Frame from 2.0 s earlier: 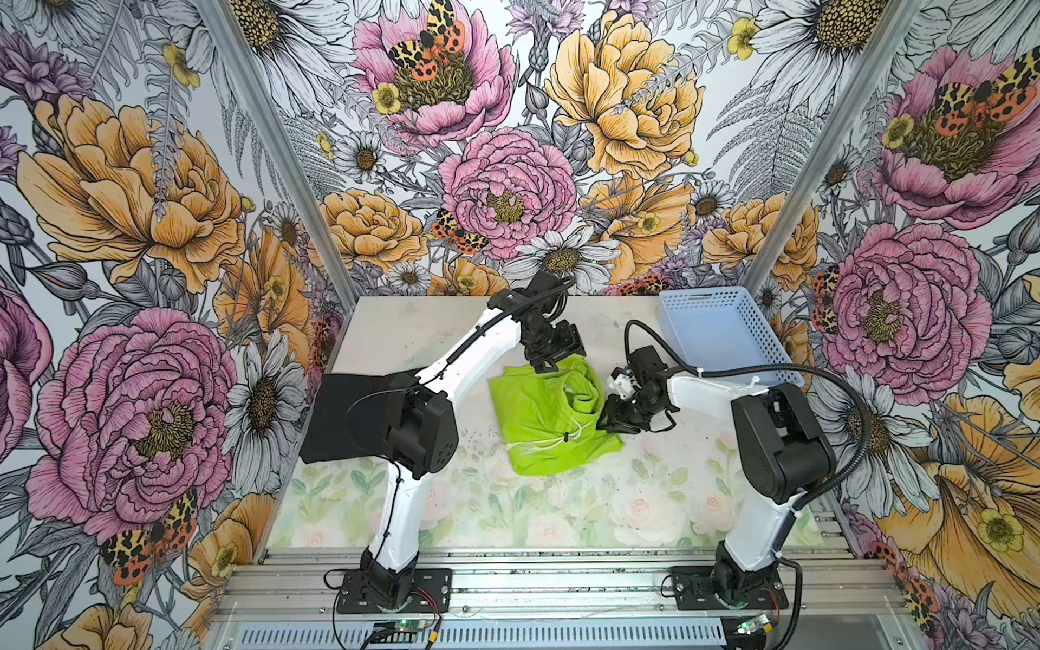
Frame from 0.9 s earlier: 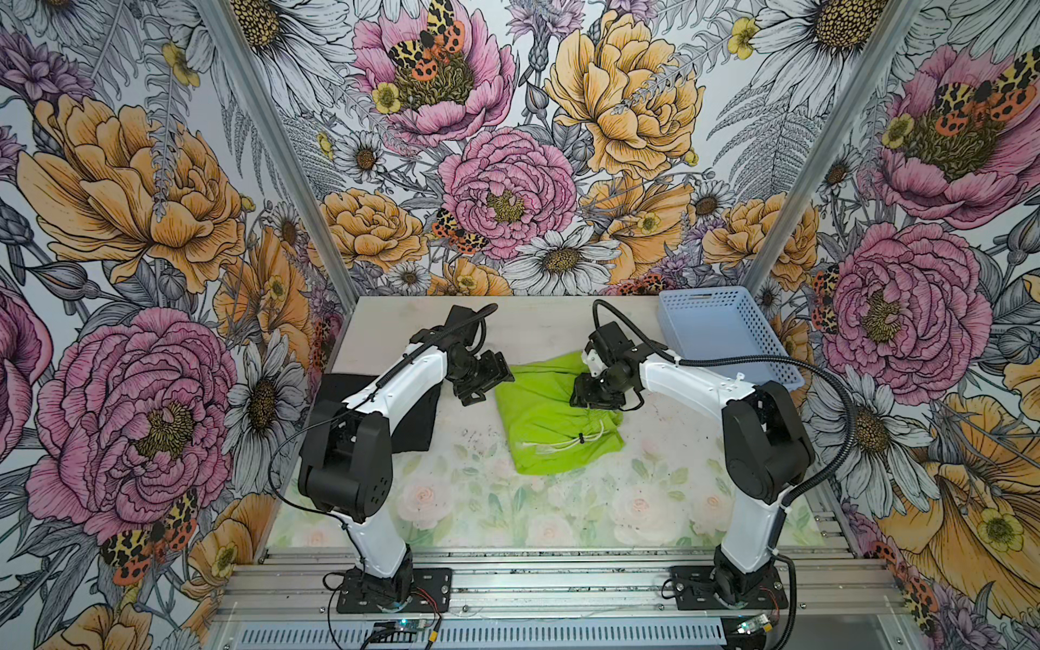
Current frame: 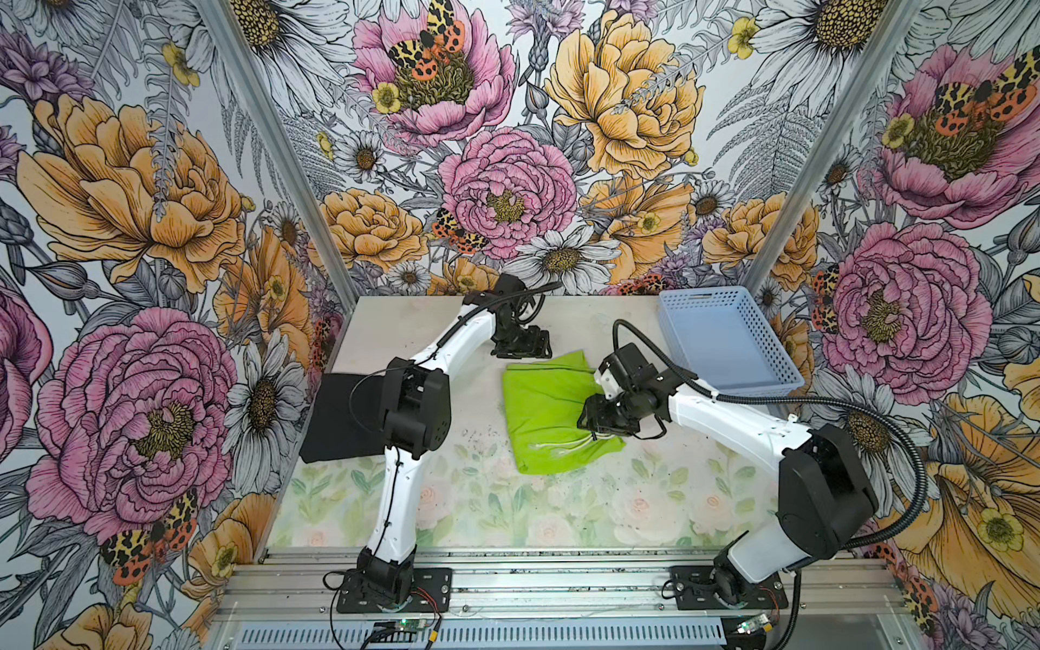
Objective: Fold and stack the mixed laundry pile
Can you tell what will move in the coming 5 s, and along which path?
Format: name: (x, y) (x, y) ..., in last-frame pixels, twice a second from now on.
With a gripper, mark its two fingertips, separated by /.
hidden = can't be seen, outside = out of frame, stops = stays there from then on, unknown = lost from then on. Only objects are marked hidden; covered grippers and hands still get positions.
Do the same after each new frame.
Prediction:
lime green shorts: (557, 414) (550, 408) (547, 415) (537, 425) (533, 427) (533, 426) (530, 417) (526, 407) stops
left gripper: (543, 357)/(551, 353) (521, 387)/(528, 382) (515, 435)/(521, 431) (510, 404)/(528, 394) (505, 382)/(527, 373) (502, 384)/(519, 378) (500, 375)/(507, 370) (491, 375)/(498, 370) (487, 377)/(495, 371) (487, 394)/(494, 387) (487, 409)/(493, 401)
right gripper: (577, 424)/(585, 429) (587, 418)/(592, 424) (580, 397)/(586, 403) (574, 379)/(583, 385) (563, 376)/(576, 382) (551, 374)/(566, 380) (549, 366)/(556, 371) (542, 361)/(549, 366) (544, 360)/(551, 367) (554, 372)/(562, 379) (564, 382)/(572, 390)

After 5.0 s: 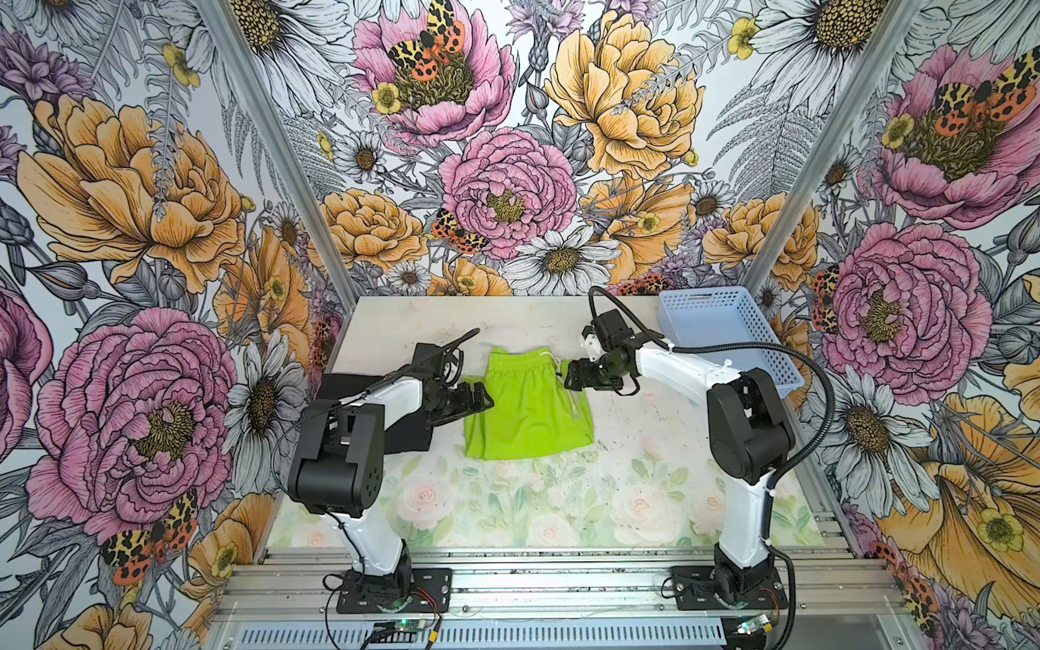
lime green shorts: (526, 405) (540, 405) (543, 408) (522, 415) (472, 408) (435, 400) (411, 402) (397, 406) (393, 408) stops
left gripper: (486, 409)/(492, 401) (503, 404)/(510, 398) (507, 405)/(514, 401) (485, 409)/(491, 406) (441, 394)/(448, 390) (413, 380)/(420, 377) (380, 385)/(387, 382) (359, 394)/(367, 390) (358, 398)/(365, 394) (357, 397)/(364, 393) (397, 407)/(400, 387)
right gripper: (564, 382)/(572, 390) (567, 386)/(575, 393) (571, 385)/(582, 393) (577, 379)/(591, 390) (575, 379)/(590, 390) (574, 381)/(591, 391) (576, 381)/(593, 388) (579, 382)/(595, 387) (579, 387)/(596, 392) (581, 388)/(598, 393) (619, 369)/(626, 387)

